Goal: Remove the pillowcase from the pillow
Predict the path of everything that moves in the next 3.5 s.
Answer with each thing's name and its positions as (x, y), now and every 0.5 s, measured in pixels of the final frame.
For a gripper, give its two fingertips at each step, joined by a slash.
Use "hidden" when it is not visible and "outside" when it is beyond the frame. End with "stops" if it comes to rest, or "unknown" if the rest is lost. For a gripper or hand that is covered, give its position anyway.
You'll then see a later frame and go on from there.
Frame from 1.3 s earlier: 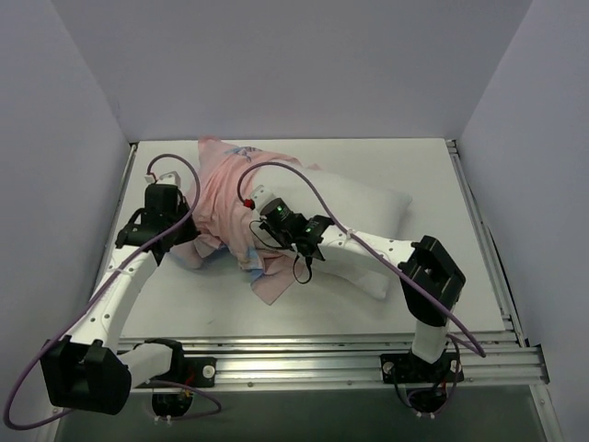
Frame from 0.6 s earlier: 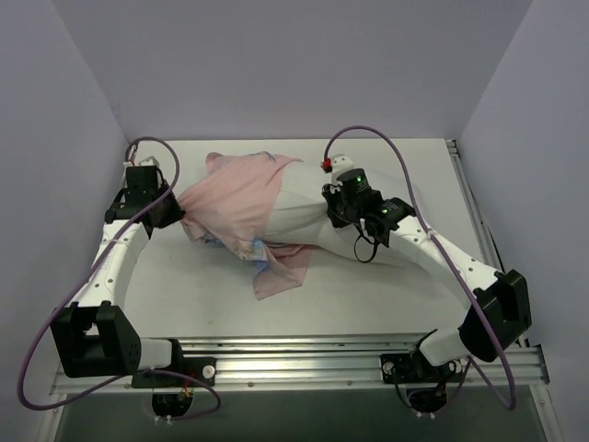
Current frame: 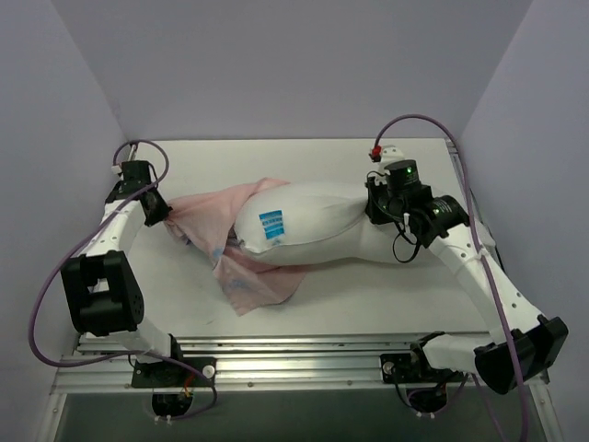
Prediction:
pink patterned pillowcase: (235, 242) (220, 238) (187, 193) (213, 218) (216, 228) stops
white pillow: (354, 224) (375, 214) (371, 172) (366, 226) (346, 234) stops
robot's left gripper: (163, 217)/(163, 217) (140, 188)/(140, 188) (164, 124)/(164, 124) (229, 247)/(239, 242) (141, 203)/(178, 193) (6, 232)/(56, 207) outside/(14, 218) outside/(26, 215)
robot's right gripper: (369, 209)/(369, 209) (386, 170)/(386, 170) (375, 131)/(375, 131) (303, 212)/(315, 207) (345, 150)/(382, 148) (493, 137)/(546, 154) (529, 146)/(587, 167) (519, 144)/(578, 163)

